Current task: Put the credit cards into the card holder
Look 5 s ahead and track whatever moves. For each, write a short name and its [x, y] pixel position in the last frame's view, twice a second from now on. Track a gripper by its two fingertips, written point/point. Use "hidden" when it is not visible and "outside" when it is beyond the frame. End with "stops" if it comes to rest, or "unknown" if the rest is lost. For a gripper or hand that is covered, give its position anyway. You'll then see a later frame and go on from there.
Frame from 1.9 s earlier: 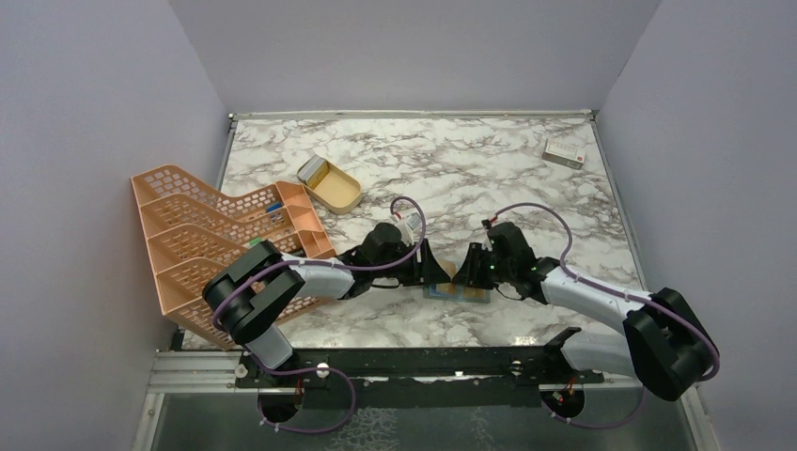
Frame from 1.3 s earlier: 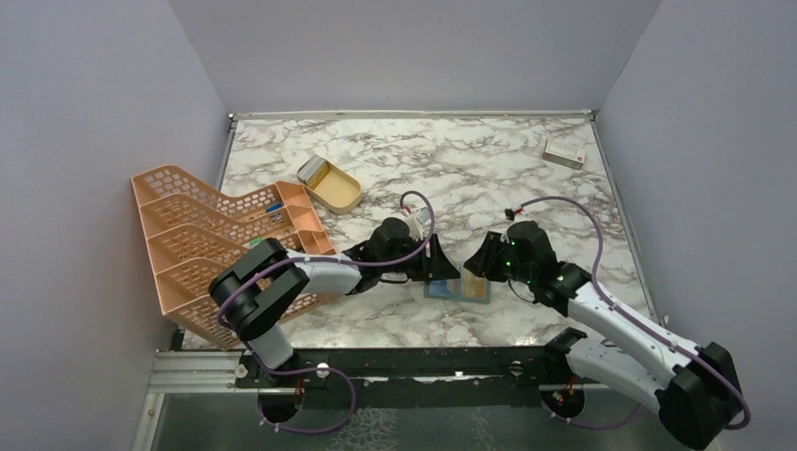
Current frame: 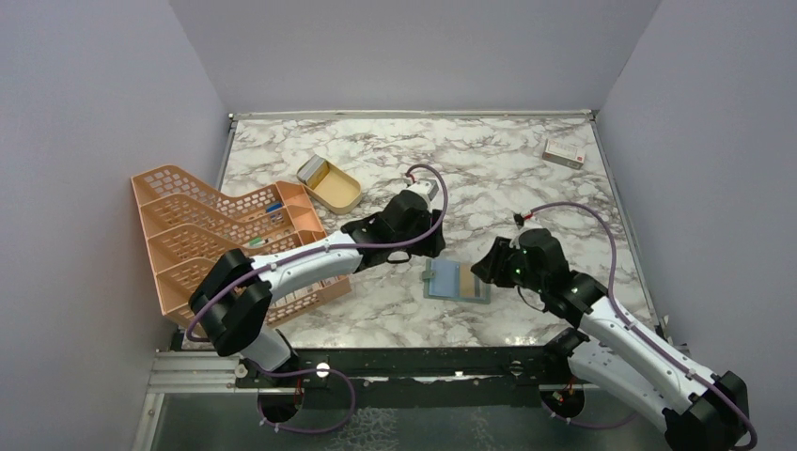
robot's left gripper: [427, 240]/[443, 244] [356, 180]/[374, 185] [322, 175]/[339, 182] [309, 165]/[324, 173] [307, 167]/[320, 174] [307, 165]/[315, 169] [308, 165]/[313, 167] [314, 168]/[314, 168] [328, 161]/[328, 161] [376, 197]/[376, 197] [395, 222]/[395, 222]

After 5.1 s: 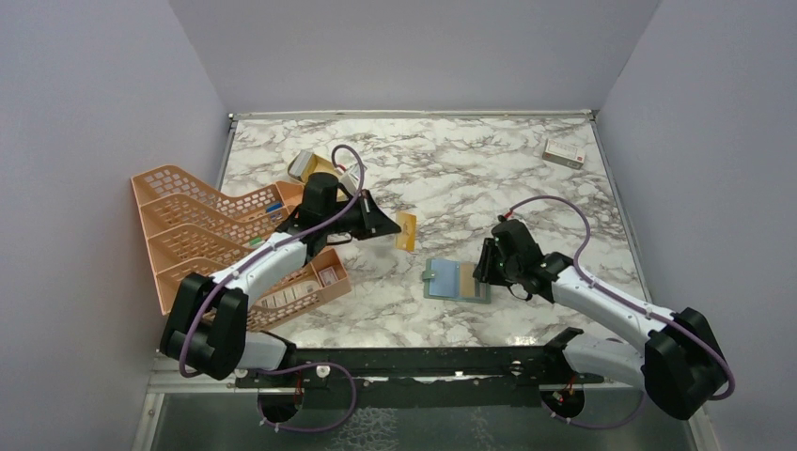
gold credit card: [406, 232] [426, 252] [445, 272] [447, 278] [449, 280] [450, 282] [451, 282] stops
robot's left gripper: [401, 228]/[401, 228] [433, 251]/[433, 251] [443, 268]/[443, 268] [444, 275]/[444, 275] [446, 277]/[446, 277] [446, 277]/[446, 277] [447, 278]/[447, 278] [448, 277]/[448, 277] stops

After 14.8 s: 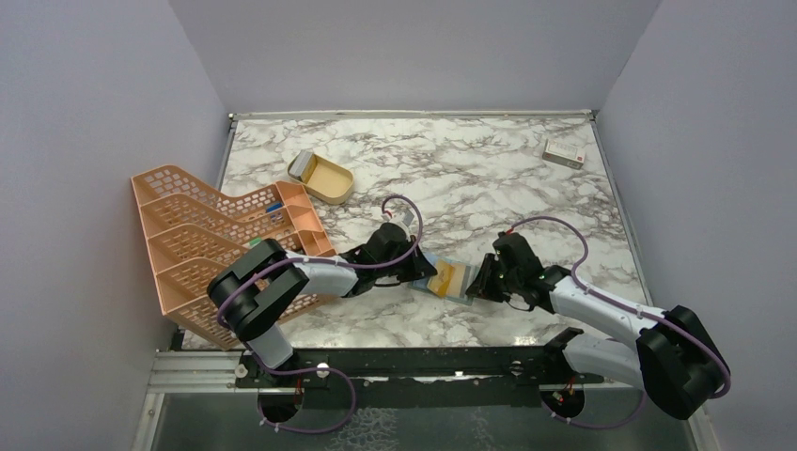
gold credit card: [441, 279] [442, 274] [443, 274] [444, 276] [446, 277] [447, 279] [449, 279] [453, 280] [458, 282] stops
robot's left gripper: [436, 271]/[436, 271] [435, 265]/[435, 265] [439, 265]/[439, 265] [435, 271]/[435, 271] [439, 273]/[440, 273] [433, 270]/[447, 270] [443, 275]/[454, 275] [443, 272]/[454, 271] [441, 269]/[441, 269] [448, 277]/[448, 277] [445, 265]/[452, 265]

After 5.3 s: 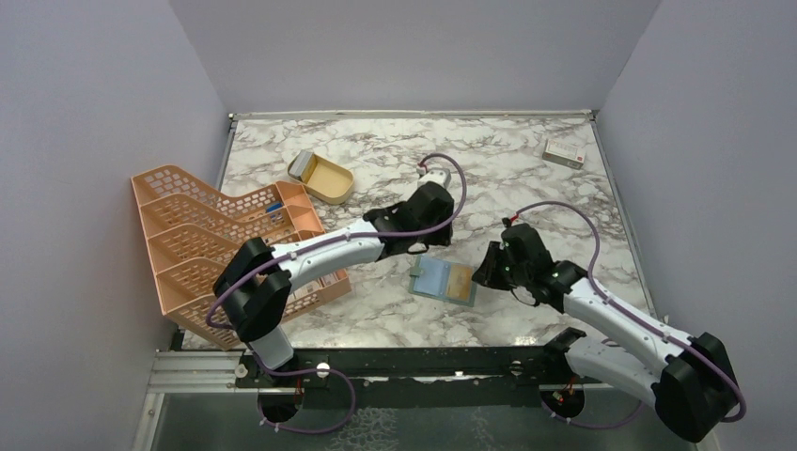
robot's left gripper: [435, 229]/[449, 232] [354, 166]/[374, 170] [305, 150]/[321, 155] [296, 158]/[310, 162] [298, 156]/[309, 160] [297, 156]/[307, 160] [295, 156]/[308, 161] [296, 157]/[310, 162] [300, 159]/[305, 161] stops
robot's right gripper: [473, 277]/[479, 278] [464, 257]/[474, 255] [463, 256]/[474, 254] [461, 258]/[471, 255] stops

